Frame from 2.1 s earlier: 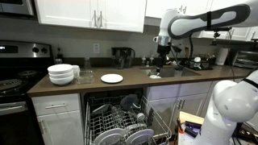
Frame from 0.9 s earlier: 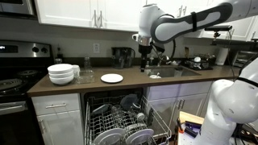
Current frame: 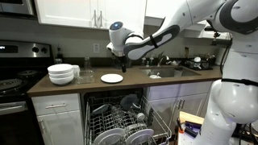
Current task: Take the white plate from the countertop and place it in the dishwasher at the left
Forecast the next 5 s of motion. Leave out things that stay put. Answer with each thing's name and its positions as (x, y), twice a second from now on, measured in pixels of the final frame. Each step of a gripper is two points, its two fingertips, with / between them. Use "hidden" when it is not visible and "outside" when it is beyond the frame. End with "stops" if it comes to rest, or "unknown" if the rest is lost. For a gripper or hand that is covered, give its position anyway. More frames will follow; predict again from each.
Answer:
gripper: (122, 63)/(124, 72) (117, 67)/(119, 76) (118, 67)/(119, 77) (119, 73)/(118, 82) (117, 72)/(116, 81) (116, 72)/(113, 81) (113, 72)/(111, 81) (111, 71)/(109, 81) (110, 72)/(108, 81) (112, 74)/(109, 83) (112, 76)/(110, 83)

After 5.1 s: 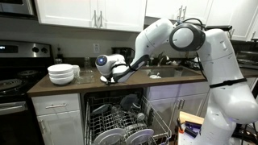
white plate: (110, 79) (111, 77) (111, 75) hidden hidden hidden hidden hidden (110, 81) (111, 84) (113, 89)
gripper: (112, 76)/(110, 83) (112, 79)/(111, 82) (111, 79)/(111, 80) (112, 76)/(112, 77) (112, 71)/(112, 72) (110, 71)/(110, 72) (111, 69)/(111, 70) (111, 71)/(111, 72) (111, 81)/(111, 82) (113, 88)/(113, 88) (114, 90)/(114, 90)

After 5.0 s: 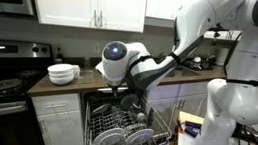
white plate: (113, 89) (111, 99) (108, 106) (106, 110) (104, 115) (107, 119) (110, 123) (112, 126) (112, 128) stops
gripper: (114, 90)/(114, 90) (113, 100)/(113, 101) (111, 104)/(111, 105) (109, 104)/(109, 105) (107, 109)/(107, 110) (110, 113)/(110, 113) (112, 115)/(112, 116) (114, 118)/(114, 119) (114, 121)/(114, 121) stops

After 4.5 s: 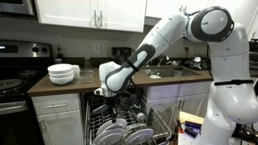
gripper: (114, 122)/(114, 122) (114, 121)/(114, 121) (114, 120)/(114, 120) (114, 119)/(114, 120) (114, 119)/(114, 120) (114, 121)/(114, 121) (114, 122)/(114, 122) (112, 122)/(112, 123) (111, 122)/(111, 123) (111, 122)/(111, 123) (108, 122)/(108, 122)

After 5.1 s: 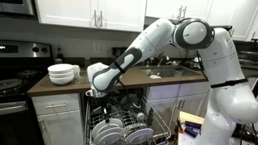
white plate: (107, 129) (107, 129) (107, 126) (106, 125) (105, 116) (104, 111) (105, 112) (107, 117) (108, 121) (109, 125) (109, 127)
gripper: (108, 121)/(108, 122) (107, 121)/(107, 122) (106, 119)/(106, 119) (107, 117)/(107, 118) (106, 110)/(106, 111) (106, 103)/(106, 103) (106, 104)/(106, 105) (106, 108)/(106, 108) (109, 114)/(109, 114) (110, 116)/(110, 116) (109, 119)/(109, 120)

